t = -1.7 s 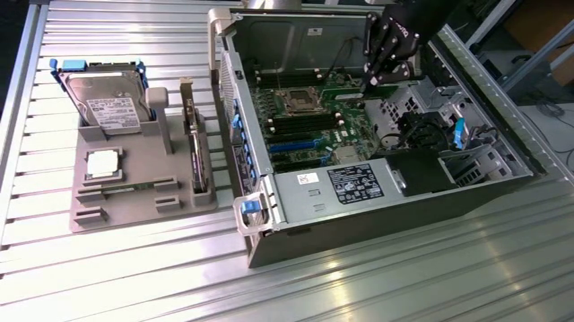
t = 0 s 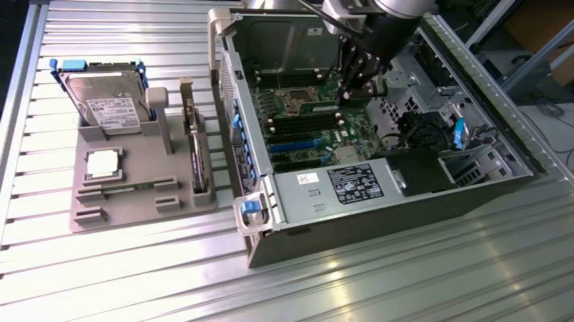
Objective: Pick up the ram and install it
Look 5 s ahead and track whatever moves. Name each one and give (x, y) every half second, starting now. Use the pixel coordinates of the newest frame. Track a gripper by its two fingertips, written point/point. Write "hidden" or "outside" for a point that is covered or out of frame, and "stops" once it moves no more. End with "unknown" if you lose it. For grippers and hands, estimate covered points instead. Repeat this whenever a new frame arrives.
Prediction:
green RAM stick: (335, 106) (330, 110) (324, 113) (319, 116) (313, 118) (310, 121) stops
gripper: (343, 96)/(343, 97) (336, 100)/(337, 101) (332, 104)/(332, 105) (325, 106)/(325, 107) (319, 107)/(319, 108) (316, 111)/(316, 111) stops

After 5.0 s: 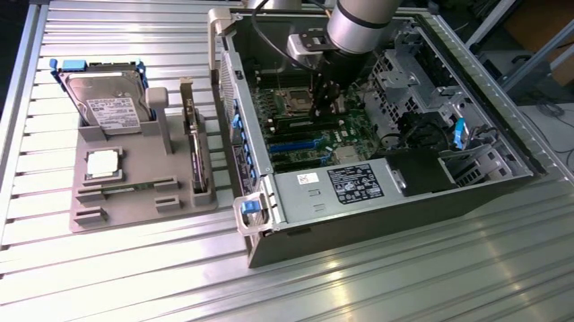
gripper: (314, 111)/(314, 112) (314, 111)/(314, 112) (314, 111)/(314, 112) (314, 111)/(314, 112) (313, 110)/(315, 113) (315, 102)/(317, 108) (330, 103)/(330, 104) (346, 102)/(346, 102) (361, 101)/(361, 101) (370, 93)/(370, 93) (376, 84)/(376, 84)

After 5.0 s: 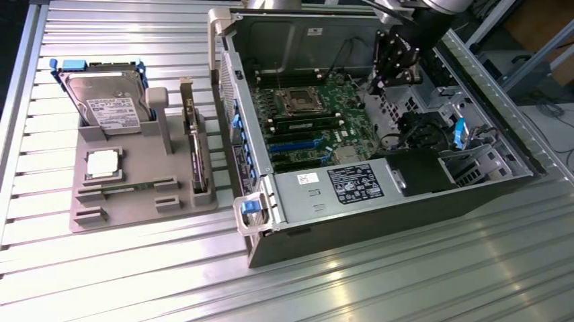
gripper: (376, 84)/(376, 84) (376, 84)/(376, 84) (369, 87)/(369, 87) (351, 94)/(351, 94) (342, 104)/(342, 104) (340, 107)/(340, 108) (339, 109)/(340, 109) (340, 108)/(340, 109) (339, 109)/(339, 110) (337, 107)/(337, 107) (320, 108)/(320, 109)

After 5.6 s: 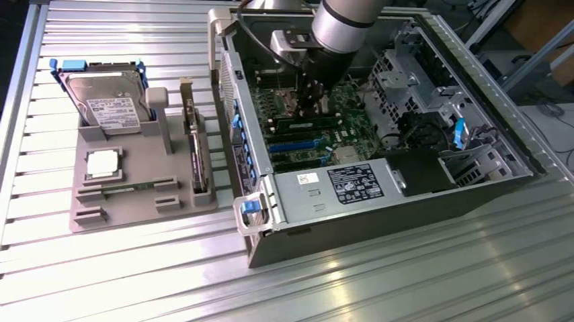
gripper: (296, 112)/(296, 112) (287, 113)/(287, 114) (288, 110)/(288, 110) (310, 107)/(310, 107) (330, 104)/(330, 105) (353, 101)/(353, 101) (366, 90)/(366, 90) (375, 75)/(376, 75) stops

